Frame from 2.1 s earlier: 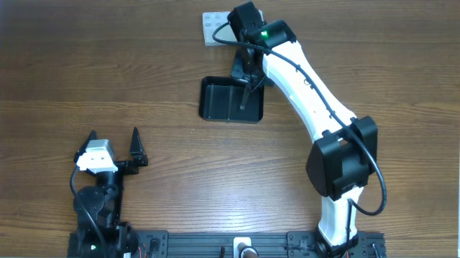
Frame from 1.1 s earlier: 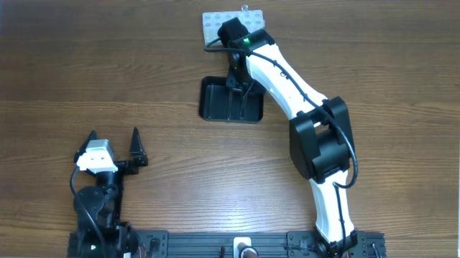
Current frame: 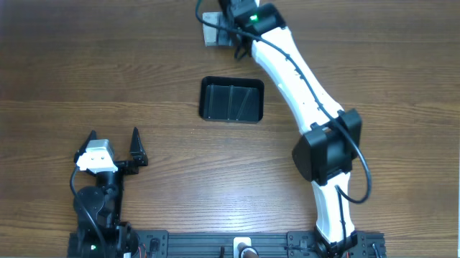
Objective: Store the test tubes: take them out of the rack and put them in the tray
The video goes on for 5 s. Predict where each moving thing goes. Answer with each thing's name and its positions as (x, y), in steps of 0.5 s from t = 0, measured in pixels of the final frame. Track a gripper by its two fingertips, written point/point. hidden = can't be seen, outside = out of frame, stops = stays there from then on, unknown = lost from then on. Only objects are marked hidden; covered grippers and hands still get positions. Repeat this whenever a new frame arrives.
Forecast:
right gripper: (231, 44)/(245, 43) (233, 14)/(252, 11) (234, 12)/(253, 10) (236, 11)/(253, 9) (237, 11)/(251, 9) (239, 11)/(249, 10) (240, 11)/(247, 10) (241, 9)/(247, 8) (243, 11)/(249, 10) (248, 31)/(254, 31) (244, 54)/(250, 55)

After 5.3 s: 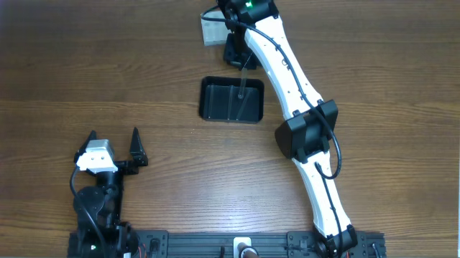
clear test tube: (244, 82) (245, 90) (247, 98) (249, 102) (251, 103) (252, 104) (254, 105) stops
right gripper: (242, 69)/(247, 70) (243, 77)/(248, 77) (245, 84)/(250, 85) (247, 89)/(252, 90) (249, 91)/(254, 91) (250, 91)/(257, 92) (248, 89)/(258, 90) (244, 85)/(256, 86) (261, 60)/(276, 61) (290, 47)/(320, 42) (338, 75)/(384, 73)

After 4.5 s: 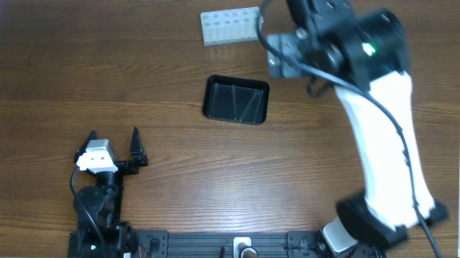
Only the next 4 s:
right gripper: (290, 47)/(320, 42) (338, 75)/(384, 73) (325, 99)/(378, 97) (327, 114)/(375, 117) (337, 126)/(383, 135) (339, 128)/(385, 138) (322, 130)/(367, 131) (317, 130)/(362, 130) (316, 130)/(362, 130)

